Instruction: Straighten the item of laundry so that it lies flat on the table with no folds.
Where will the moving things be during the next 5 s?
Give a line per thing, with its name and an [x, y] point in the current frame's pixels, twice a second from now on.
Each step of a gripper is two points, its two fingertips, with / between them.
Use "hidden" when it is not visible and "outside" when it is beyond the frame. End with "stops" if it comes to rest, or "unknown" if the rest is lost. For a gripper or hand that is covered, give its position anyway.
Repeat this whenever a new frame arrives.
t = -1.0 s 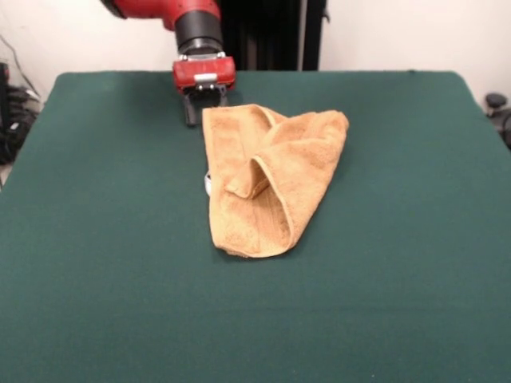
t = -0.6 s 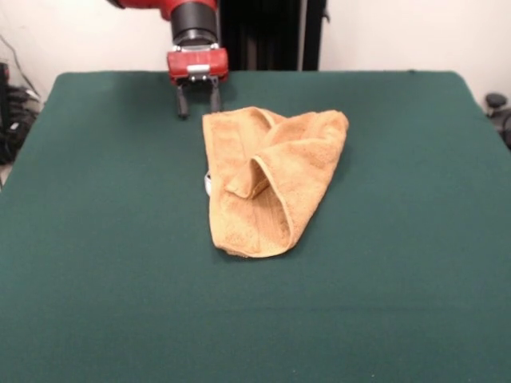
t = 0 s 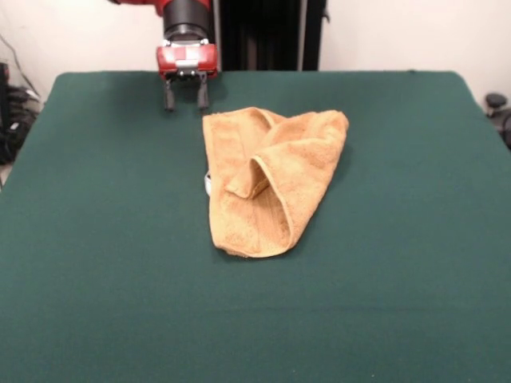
gripper: [204, 104]/[180, 105] [190, 94]/[165, 94] [193, 76]/[167, 76] [189, 65]/[164, 65] [182, 66]/[156, 66] [187, 74]/[161, 74] [192, 76]/[166, 75] [210, 85]/[185, 85] [226, 84]/[201, 86] [232, 82]/[207, 85] [239, 81]/[215, 85]

